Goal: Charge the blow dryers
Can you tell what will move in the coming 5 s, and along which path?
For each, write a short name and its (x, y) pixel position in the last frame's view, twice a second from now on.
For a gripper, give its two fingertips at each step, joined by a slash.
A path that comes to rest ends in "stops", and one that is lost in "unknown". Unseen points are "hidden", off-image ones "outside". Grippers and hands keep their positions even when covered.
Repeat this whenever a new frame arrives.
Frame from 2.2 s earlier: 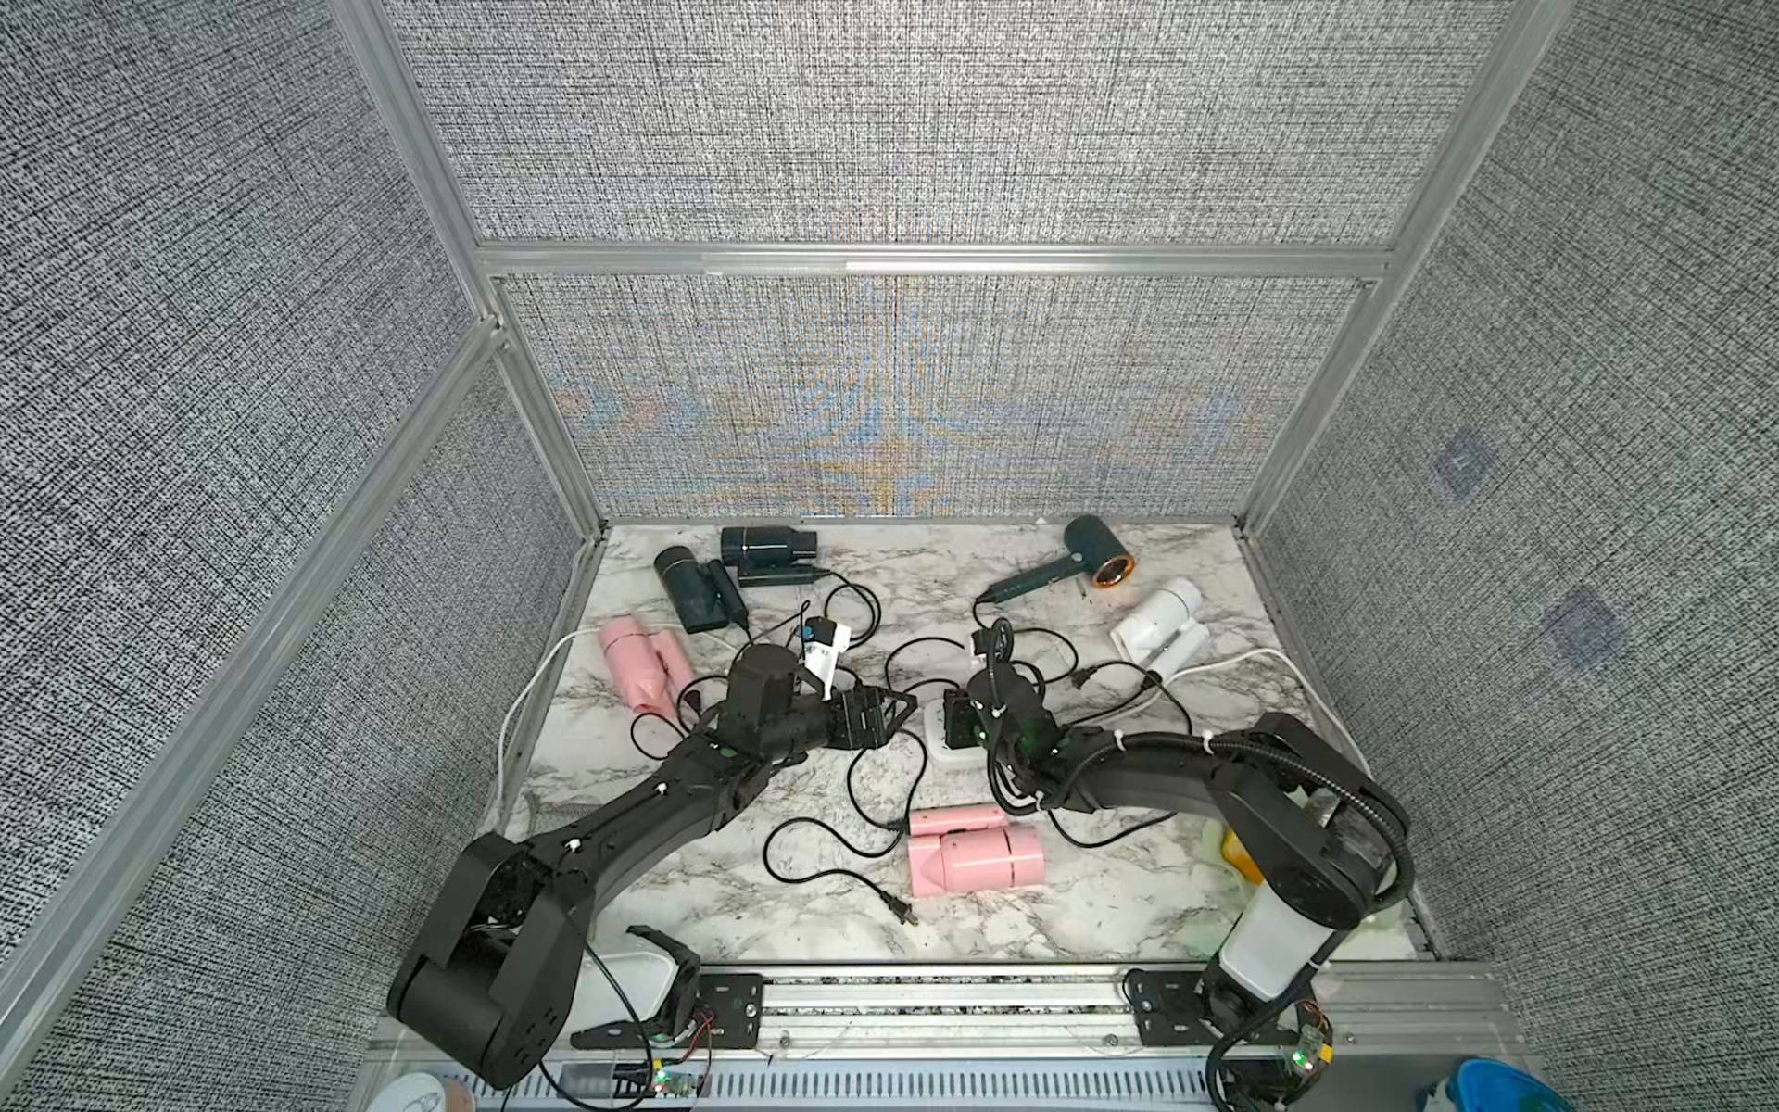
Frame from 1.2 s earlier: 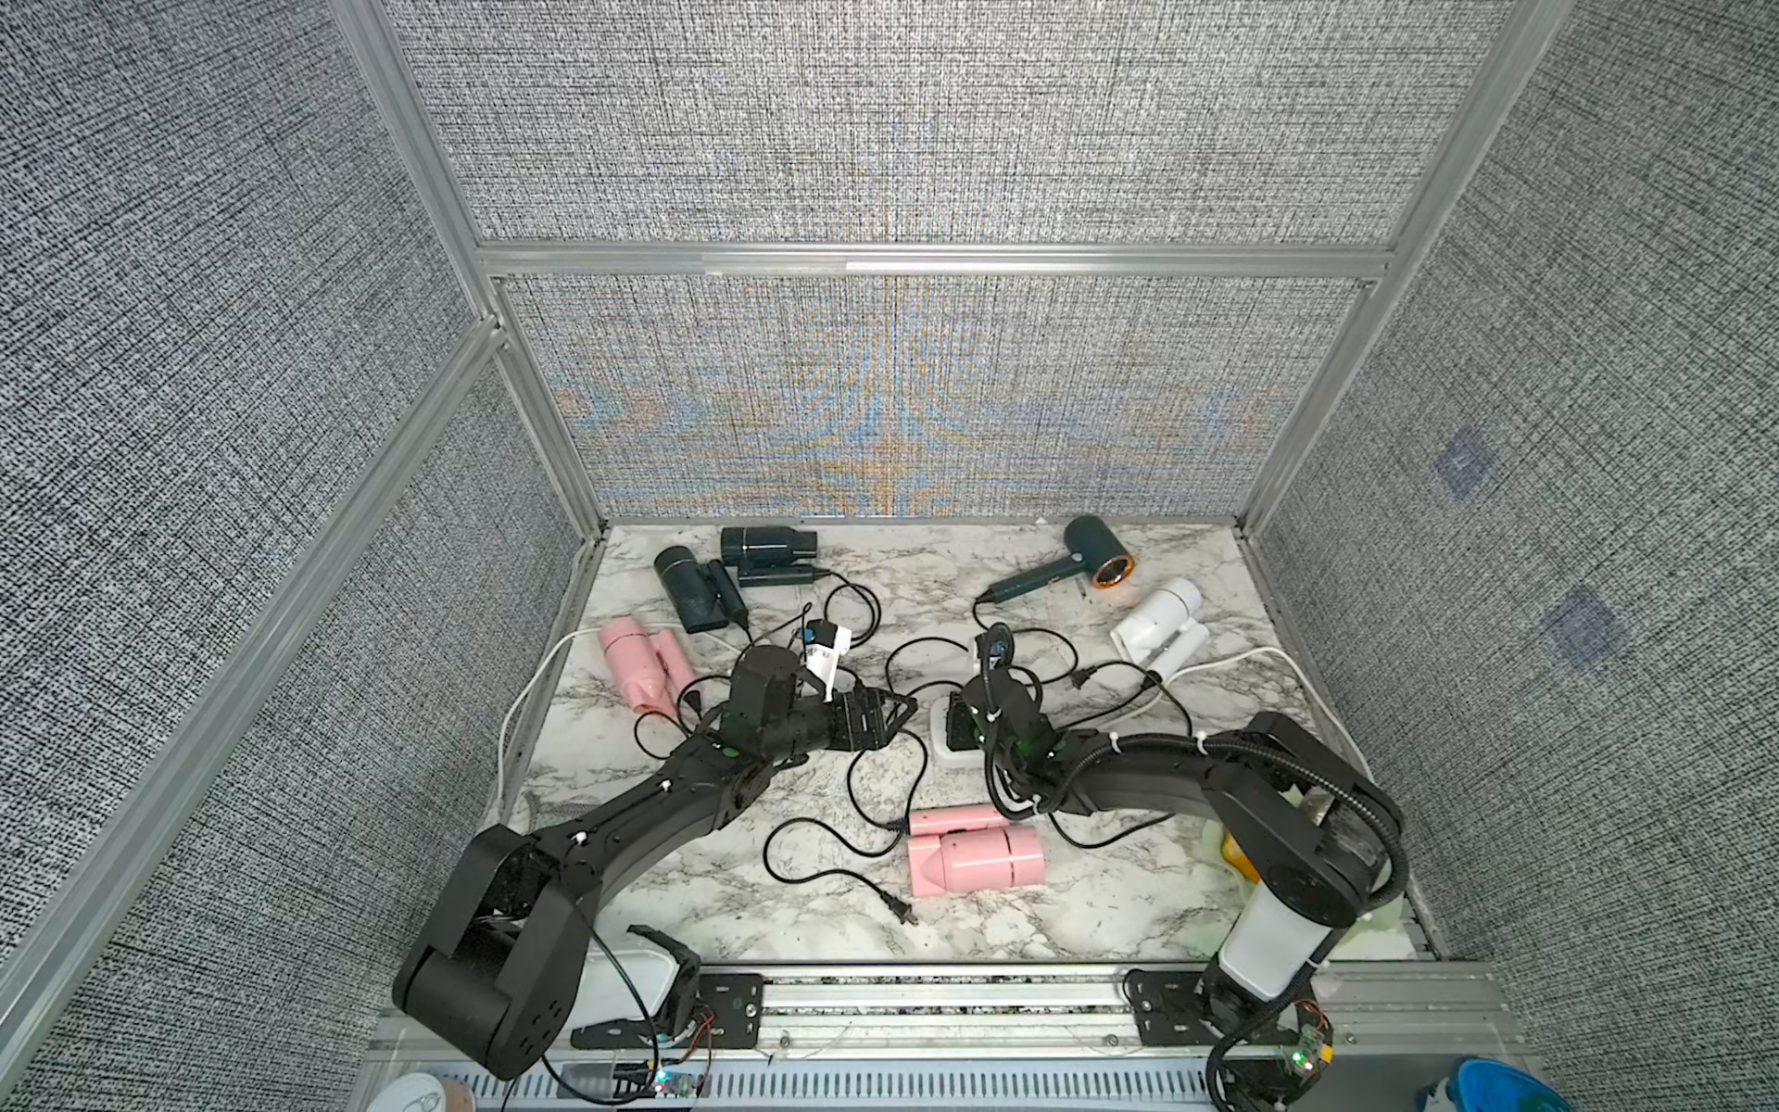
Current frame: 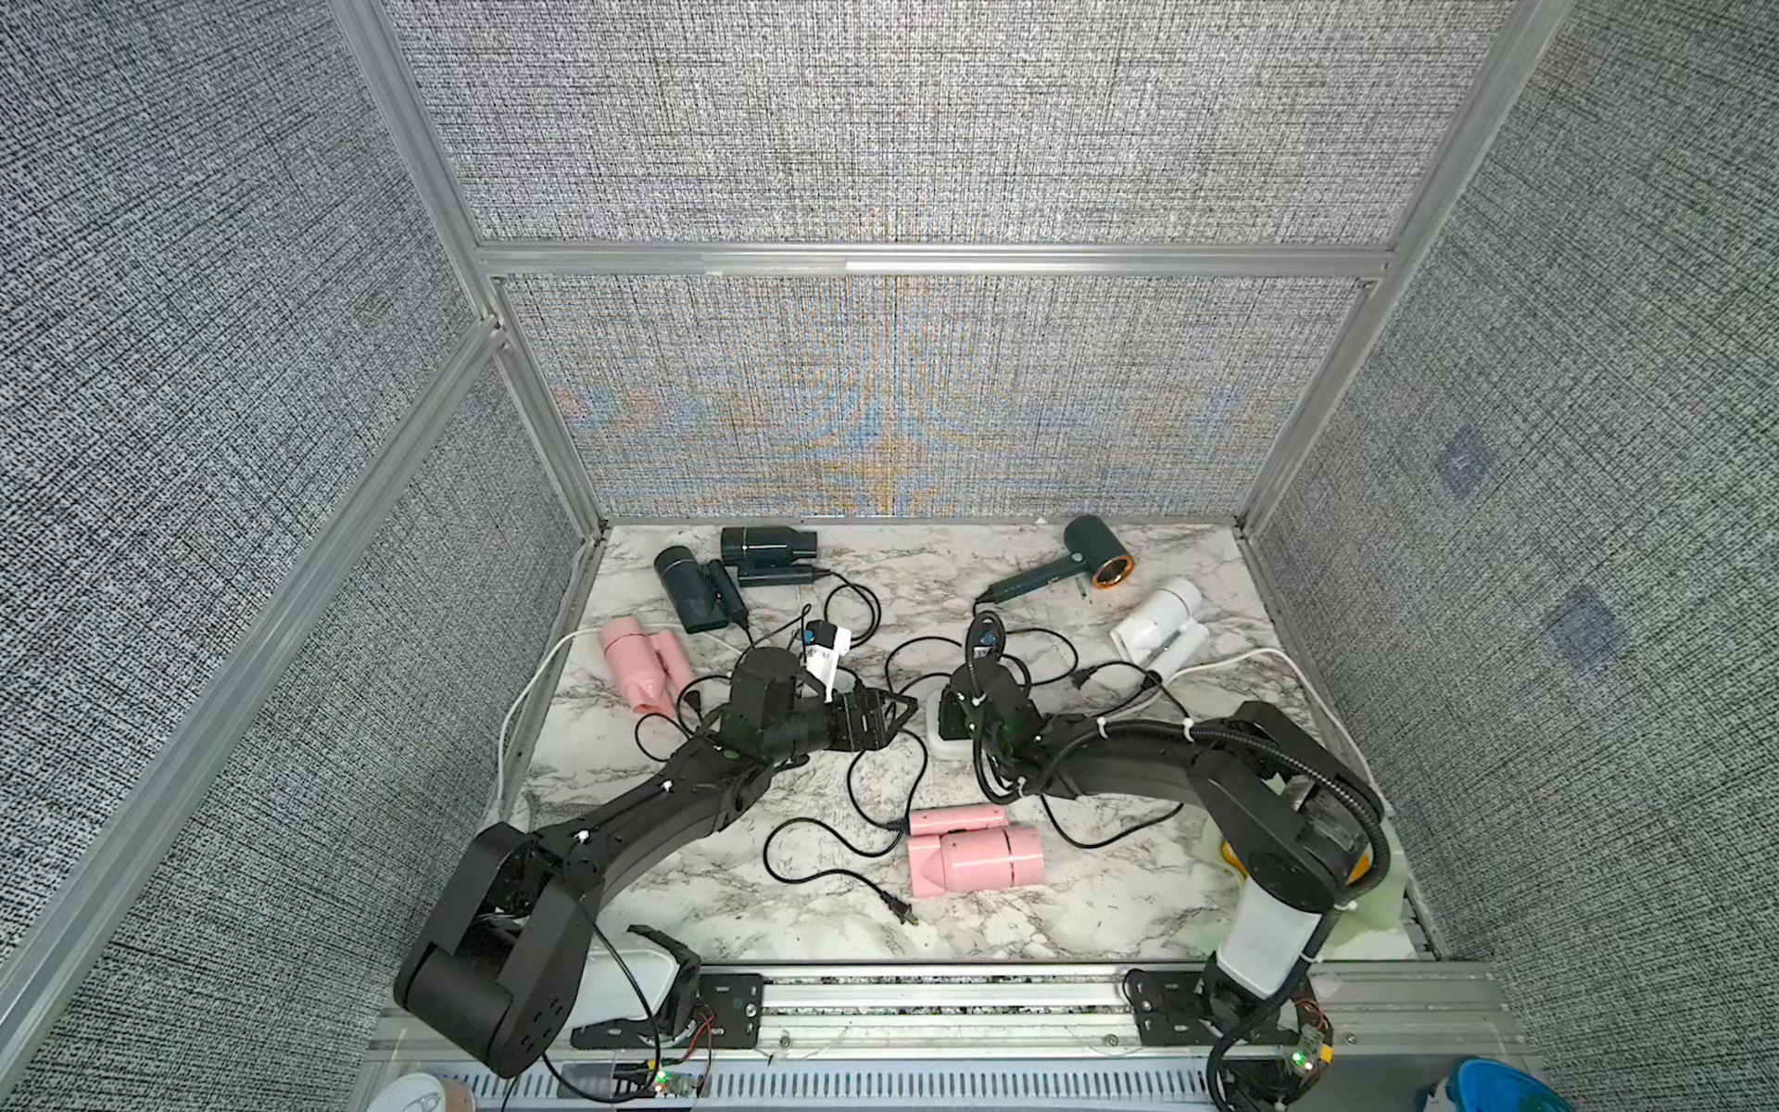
robot's left gripper: (868, 704)/(915, 705) (869, 702)/(916, 703) (870, 700)/(916, 701) (871, 696)/(917, 697) (881, 688)/(928, 694) (895, 685)/(942, 696) stops
robot's right gripper: (953, 693)/(959, 693) (960, 700)/(966, 699) (957, 716)/(982, 714) (966, 743)/(1001, 737) (985, 729)/(1024, 721) (1088, 689)/(1114, 696) (1101, 684)/(1119, 695) (1095, 660)/(1109, 670) (1089, 658)/(1101, 668) (1089, 660)/(1095, 665) (1085, 656)/(1088, 659)

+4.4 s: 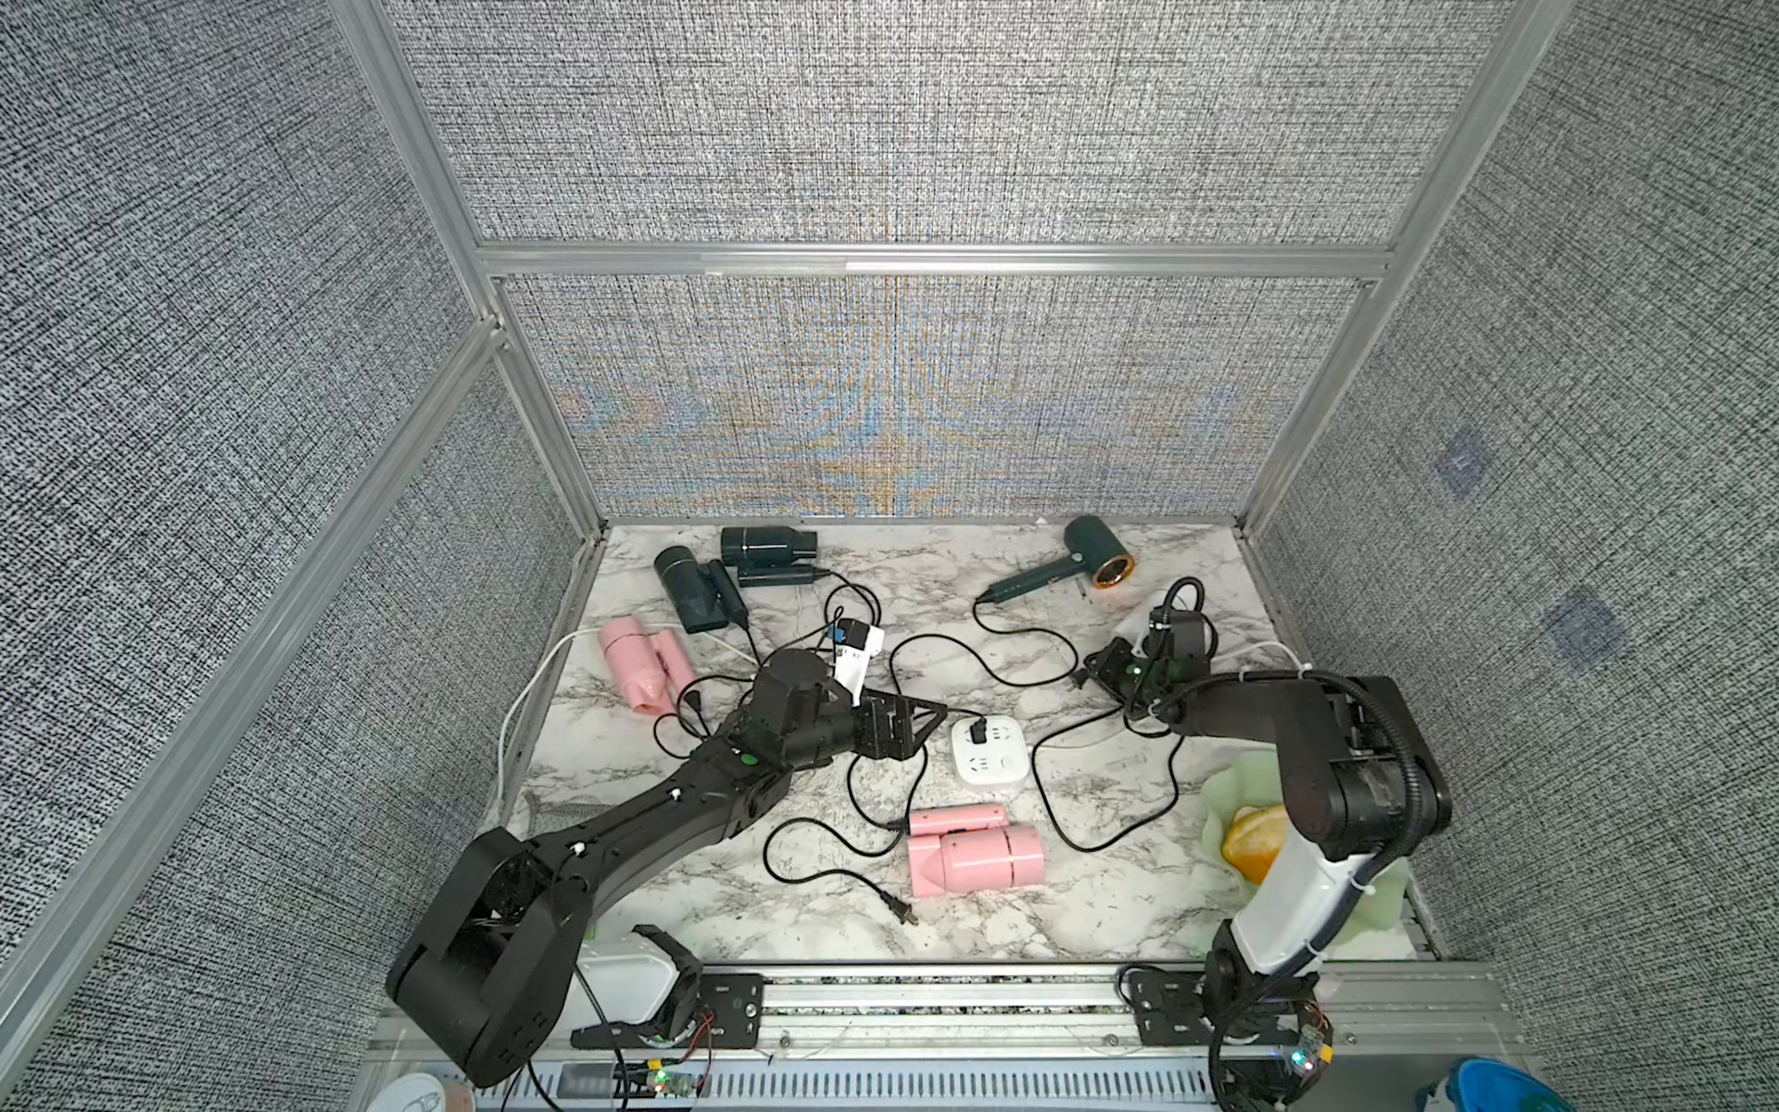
black plug of green dryer: (1084, 676) (1084, 676) (1056, 687) (1035, 694) (1025, 692) (1018, 687) (1013, 687) (1010, 687) (1000, 690) stops
robot's left gripper: (896, 700)/(944, 711) (896, 694)/(943, 705) (906, 682)/(949, 696) (961, 685)/(995, 701) (985, 694)/(1014, 711) (992, 697)/(1009, 712) (1003, 703)/(1011, 713) (1004, 705)/(1009, 711) (993, 693)/(1001, 700) stops
robot's right gripper: (1088, 660)/(1095, 666) (1089, 657)/(1093, 659) (1055, 668)/(1058, 669) (1029, 677)/(1032, 677) (1017, 677)/(1020, 677) (1006, 668)/(1008, 667) (999, 667)/(1000, 667) (995, 669)/(997, 668) (1016, 685)/(1033, 684) (1054, 700)/(1079, 708) (1038, 697)/(1054, 711)

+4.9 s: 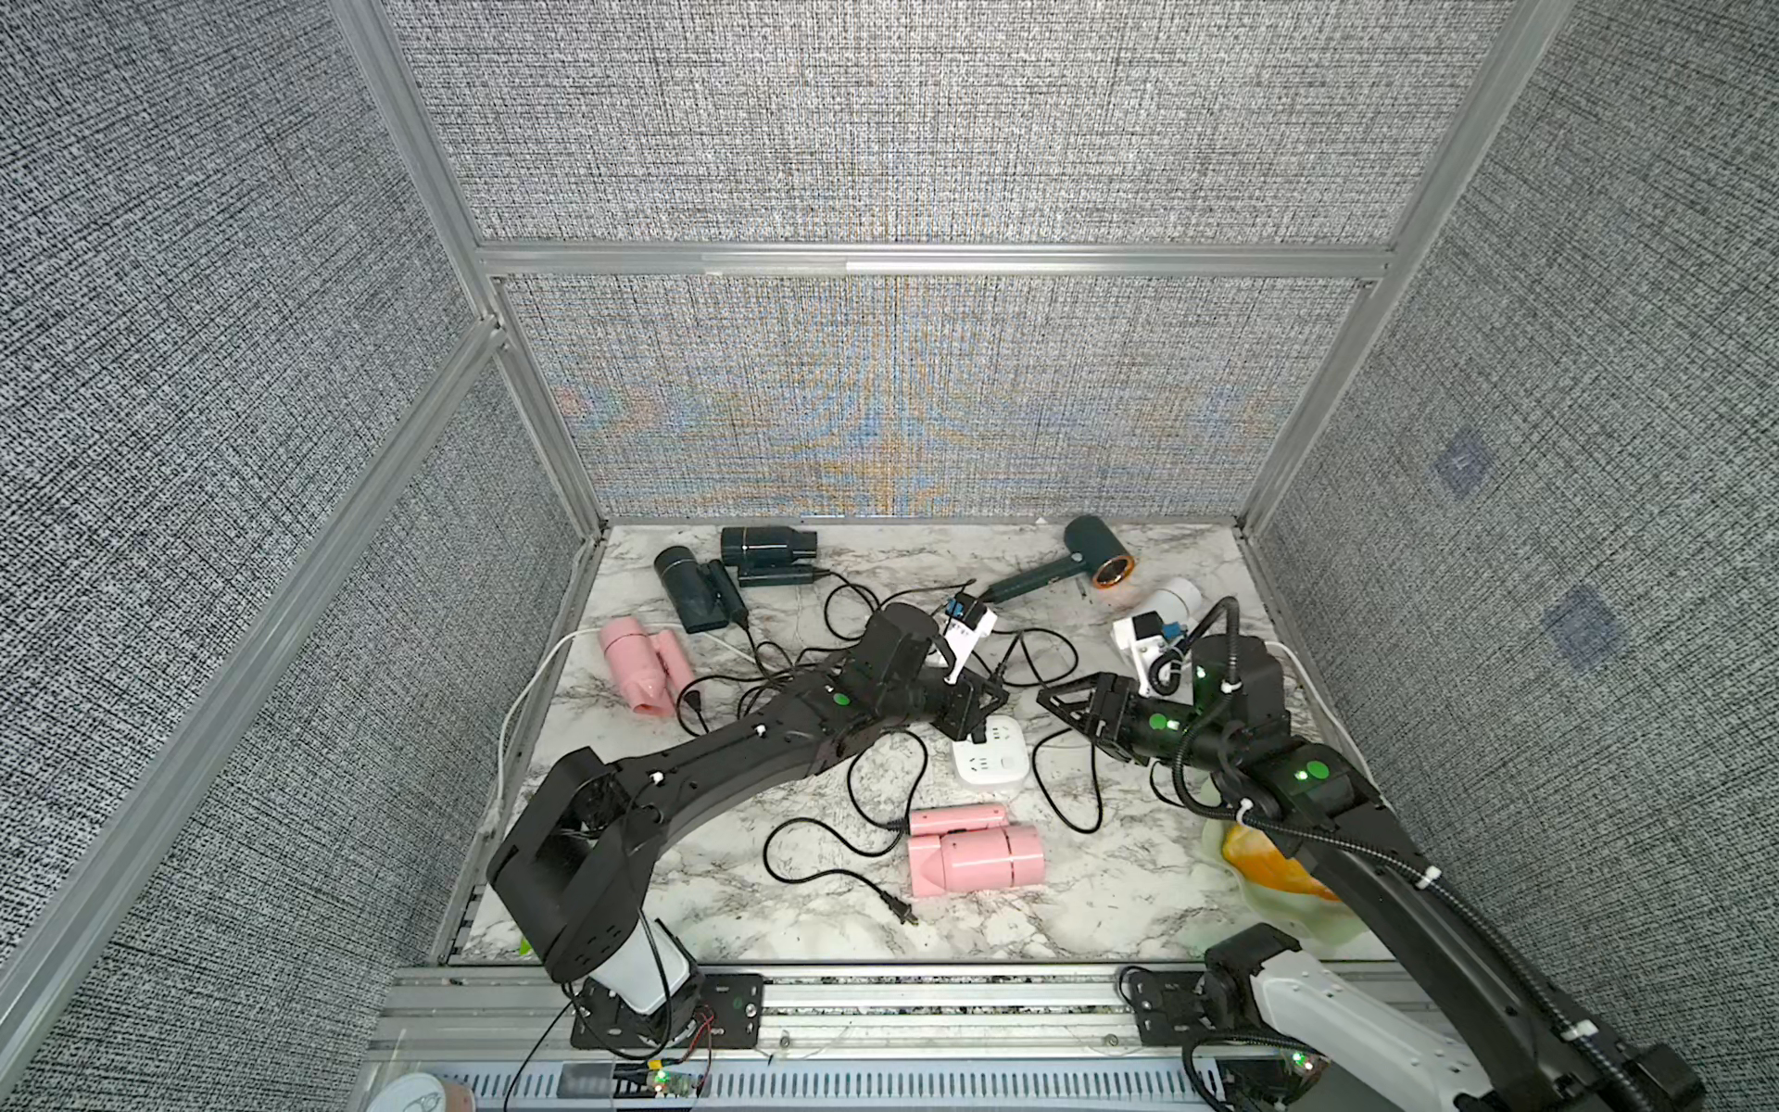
black plug of green dryer: (995, 692) (992, 696) (991, 701) (998, 705) (1010, 703) (1017, 703) (1020, 703) (1033, 703) (1033, 718) (1020, 725) (1013, 724)
robot's left gripper: (990, 687)/(1005, 696) (979, 689)/(994, 700) (978, 698)/(993, 710) (984, 706)/(999, 719) (988, 714)/(1002, 727) (993, 722)/(1007, 736) (996, 724)/(1010, 738) (946, 683)/(1002, 721) (922, 683)/(966, 701) (922, 740)/(955, 748) (932, 747)/(963, 753)
robot's right gripper: (1040, 696)/(1057, 710) (1044, 695)/(1056, 708) (1041, 696)/(1052, 709) (1026, 701)/(1035, 713) (1007, 699)/(1015, 708) (1000, 707)/(1008, 712) (1004, 710)/(1007, 712) (1031, 695)/(1034, 696) (1046, 704)/(1050, 705) (1020, 708)/(1023, 708) (1019, 712)/(1023, 712)

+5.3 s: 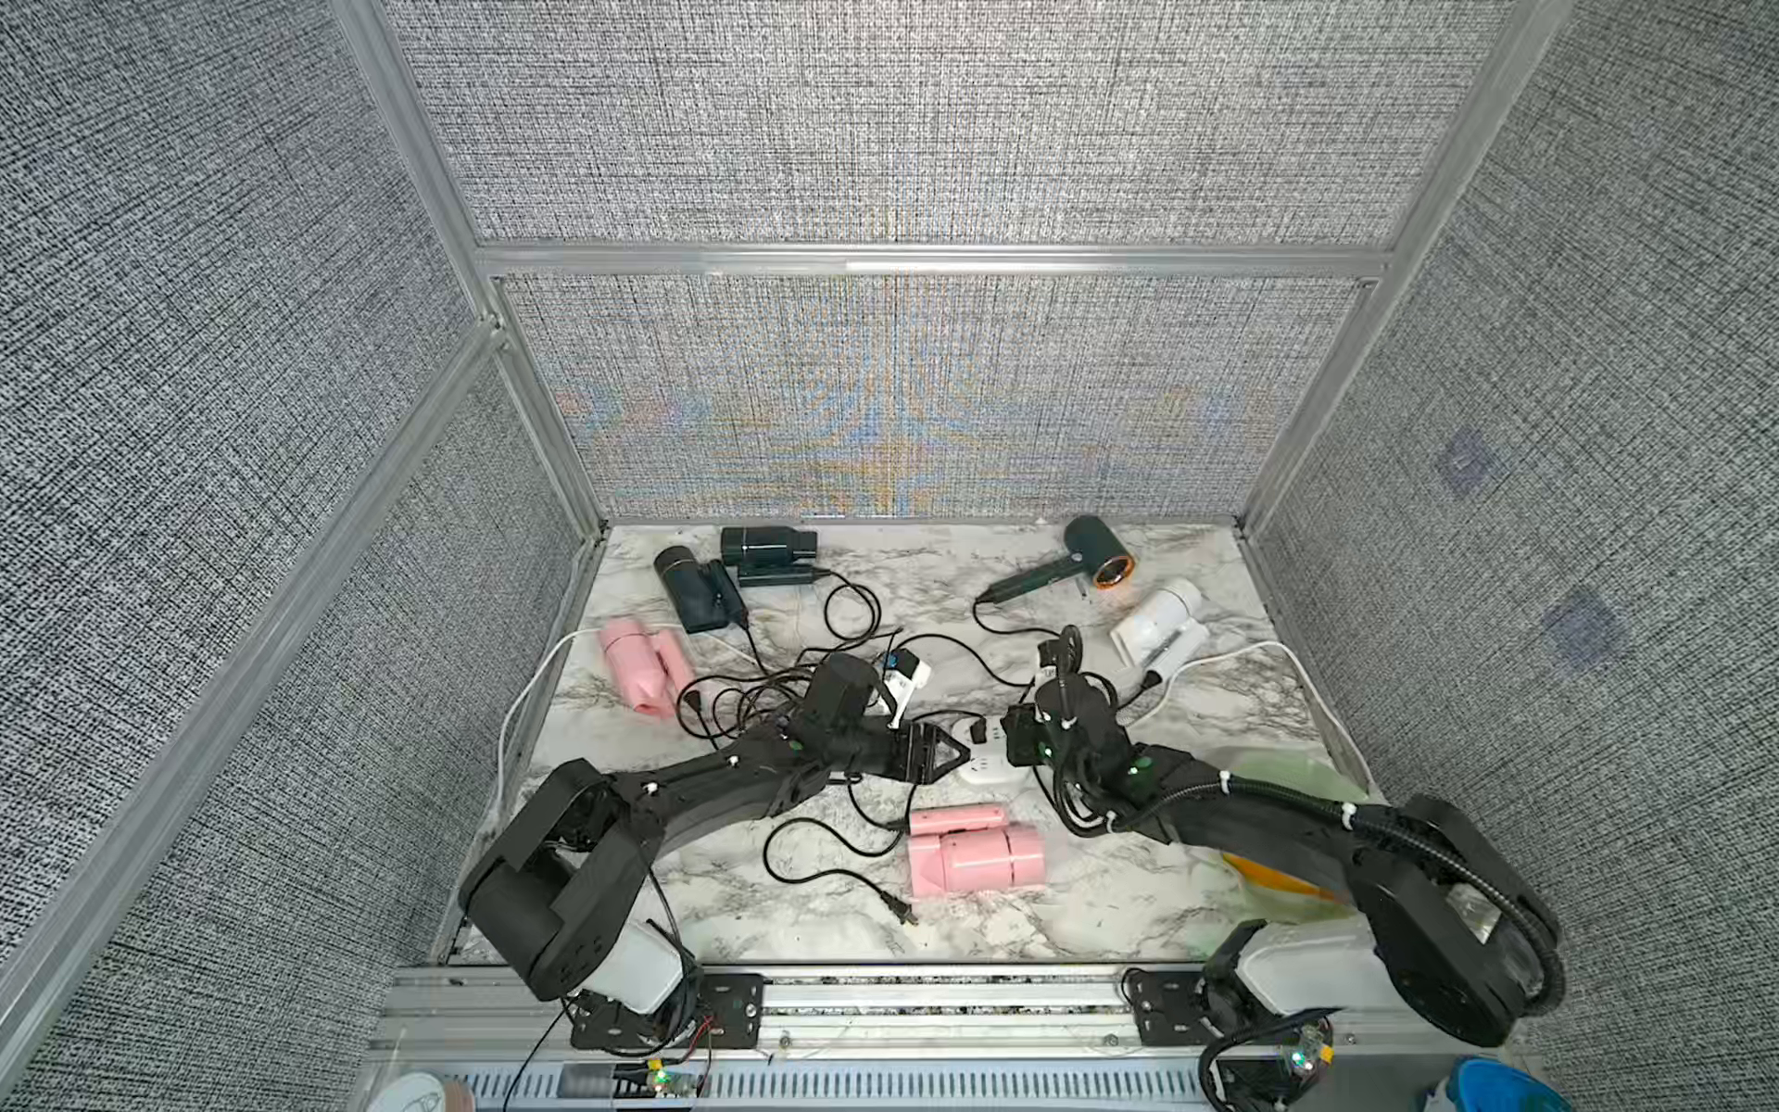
white power strip: (990, 751) (990, 751) (990, 751) (990, 751) (990, 751) (992, 743) (997, 725) (1004, 717) stops
robot's right gripper: (1014, 709)/(1018, 709) (1008, 707)/(1012, 707) (1001, 709)/(1005, 709) (1000, 716)/(1004, 716) (998, 722)/(1002, 722) (1001, 719)/(1005, 719) (1016, 682)/(1020, 683) (1010, 681)/(1034, 683) (1007, 691)/(1031, 691) (990, 681)/(1008, 679) (993, 676)/(1004, 674)

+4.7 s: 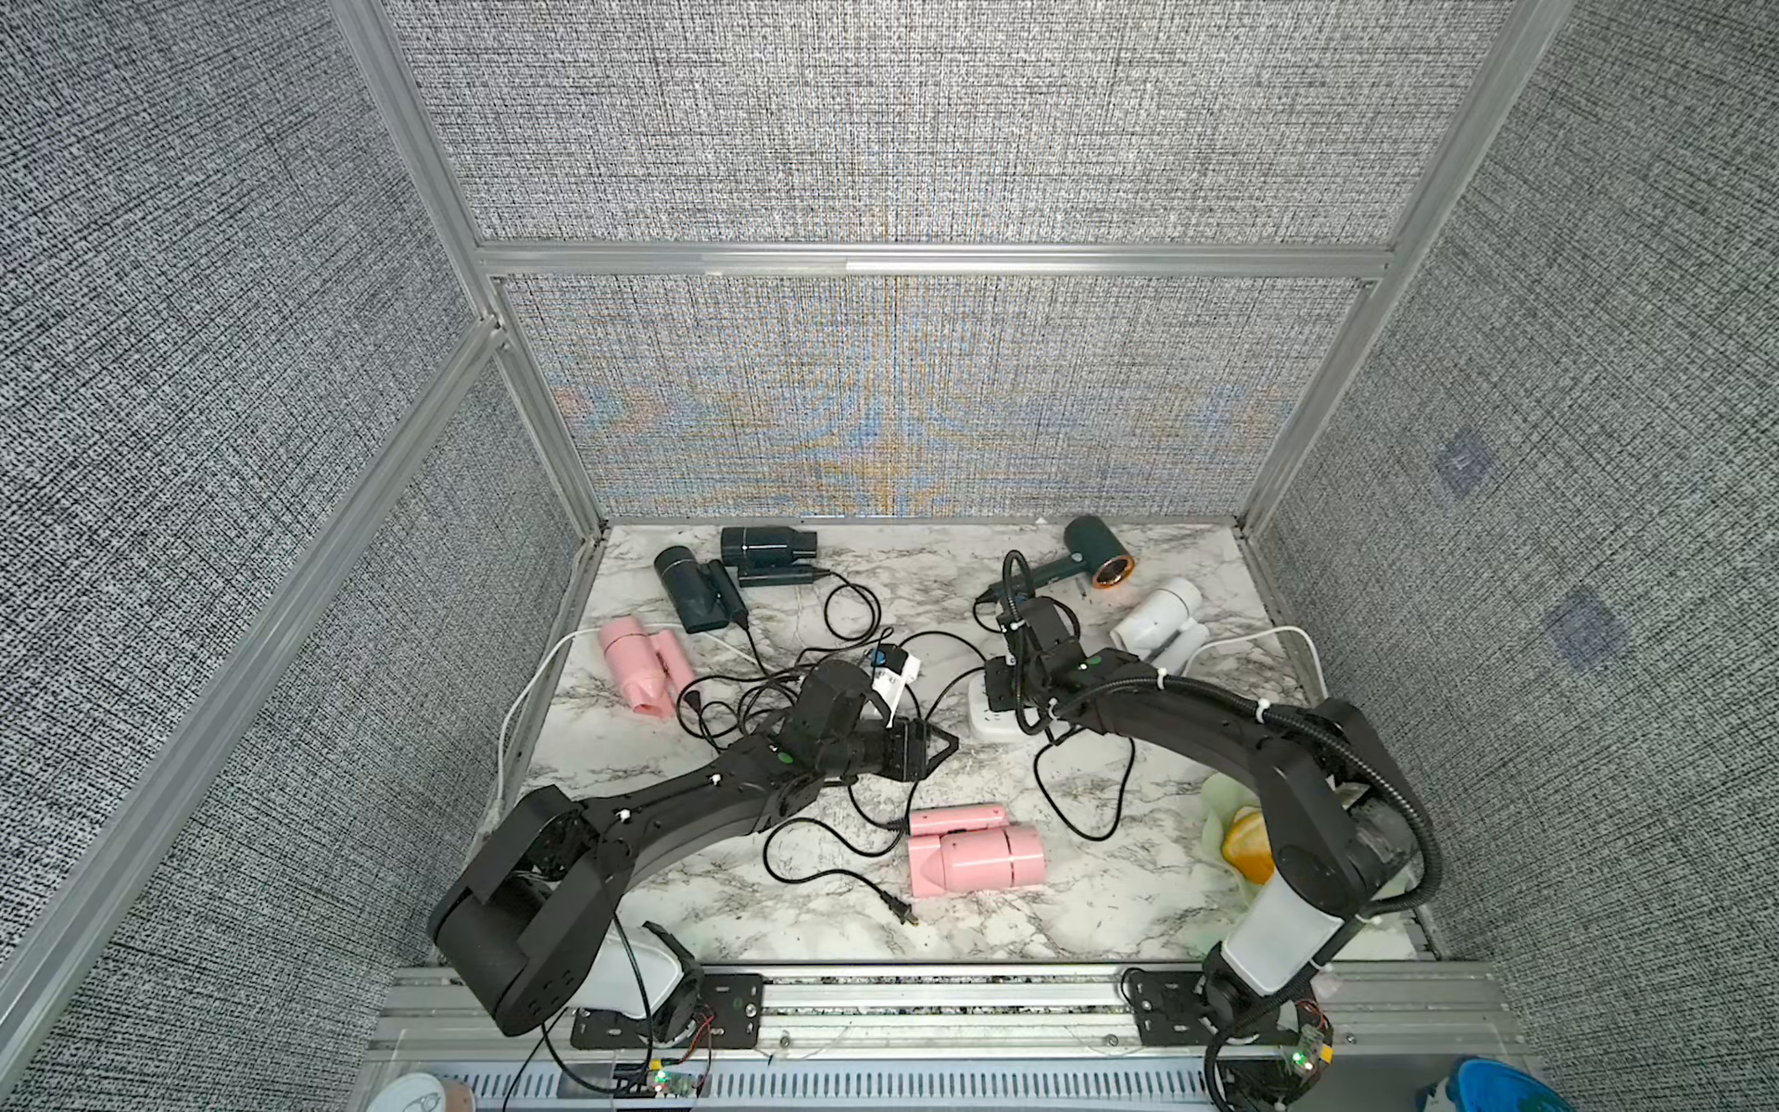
robot's left gripper: (931, 738)/(957, 744) (931, 738)/(957, 744) (934, 733)/(960, 739) (935, 731)/(961, 737) (933, 737)/(959, 742) (931, 737)/(957, 743) (925, 733)/(952, 739) (890, 770)/(919, 776) (843, 842)/(877, 835) (835, 905)/(876, 892) (857, 906)/(891, 891)
robot's right gripper: (994, 677)/(1009, 675) (1000, 674)/(1011, 673) (1022, 668)/(1033, 669) (1012, 665)/(1020, 666) (1004, 659)/(1008, 660) (1015, 659)/(1019, 659) (1005, 674)/(1029, 675) (1023, 716)/(1046, 716) (1016, 747)/(1038, 742) (1003, 761)/(1024, 753) (1008, 765)/(1029, 756)

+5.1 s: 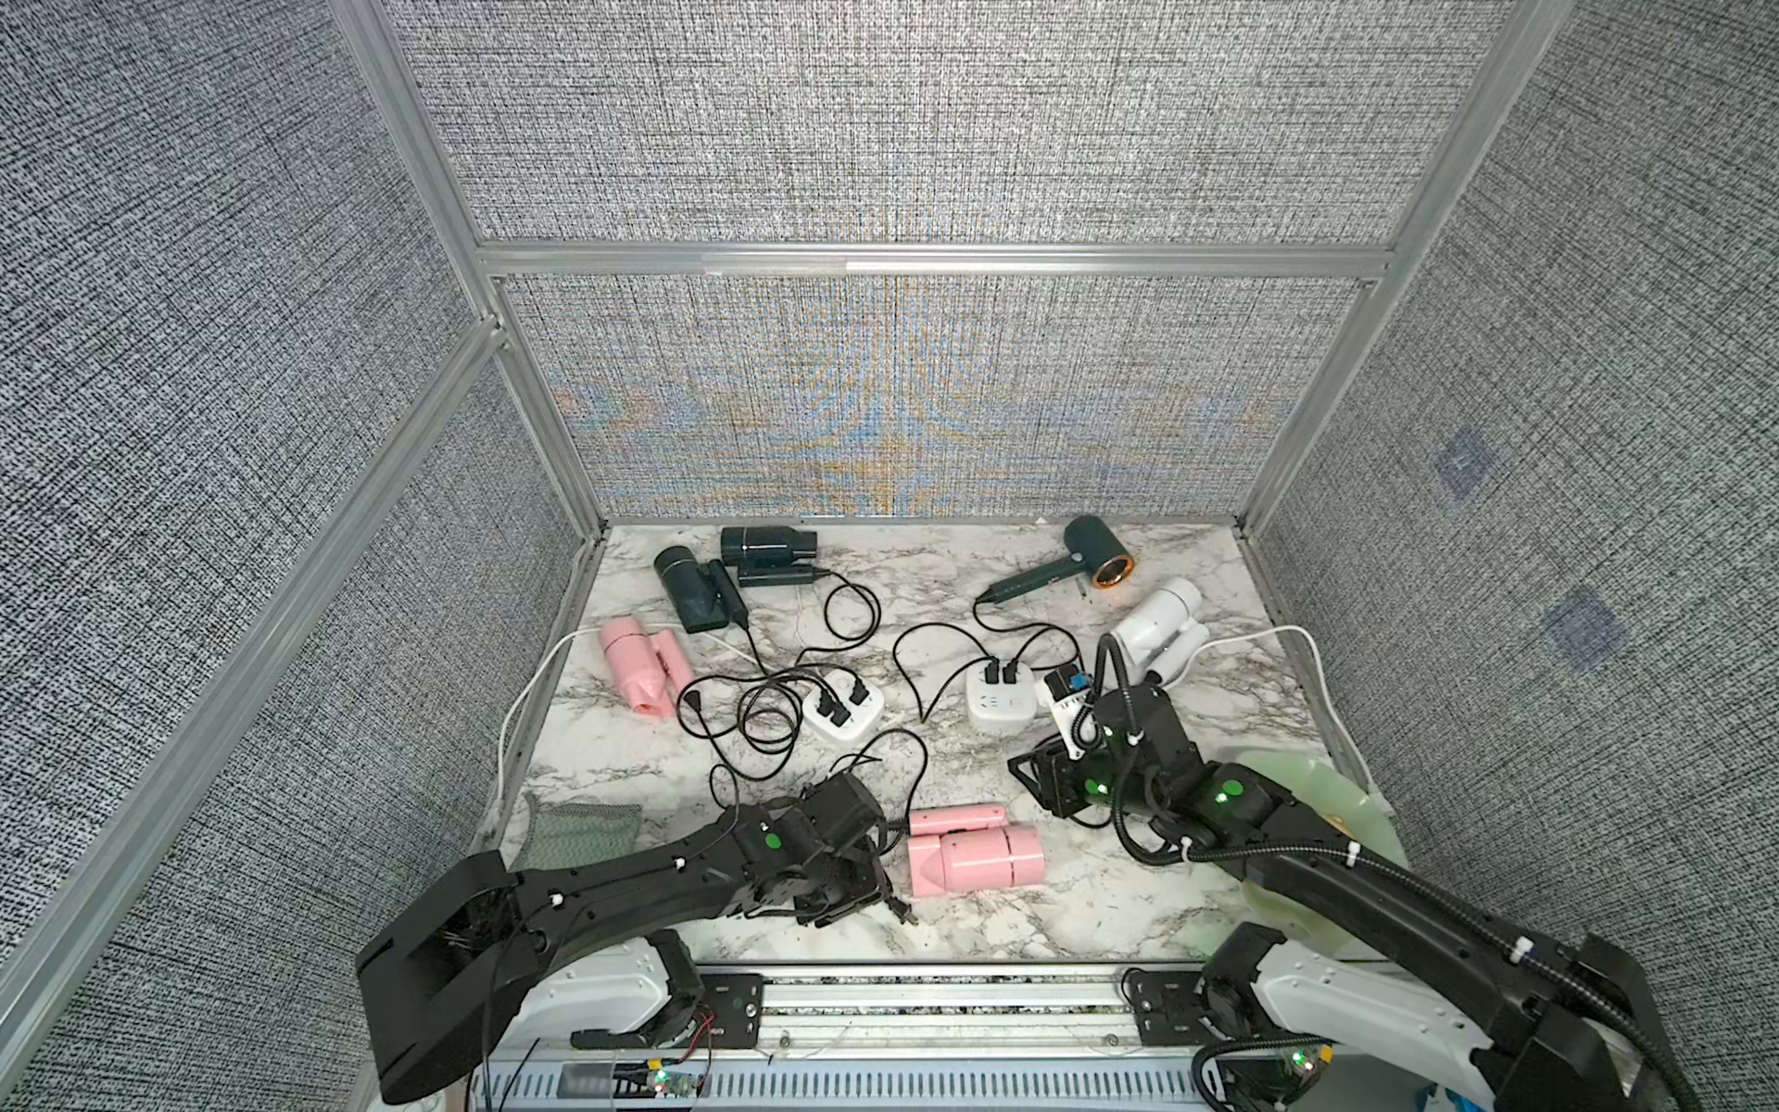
black plug of pink dryer: (898, 906) (897, 907) (892, 907) (879, 880) (901, 820) (916, 776) (931, 732) (943, 715) (954, 709) (961, 709) (968, 707)
robot's left gripper: (858, 905)/(891, 890) (868, 892)/(893, 883) (866, 883)/(877, 881) (869, 853)/(872, 852) (897, 792)/(900, 792) (888, 734)/(891, 734) (922, 694)/(924, 694) (936, 677)/(939, 677) (949, 676)/(951, 676) (958, 677)/(961, 677) (939, 672)/(965, 673)
robot's right gripper: (1010, 765)/(1031, 757) (1013, 768)/(1035, 759) (1019, 761)/(1042, 753) (1030, 771)/(1050, 764) (1026, 777)/(1044, 772) (988, 779)/(1001, 776) (956, 748)/(971, 745) (961, 747)/(979, 741) (952, 736)/(973, 731) (947, 722)/(968, 720) (959, 716)/(970, 715)

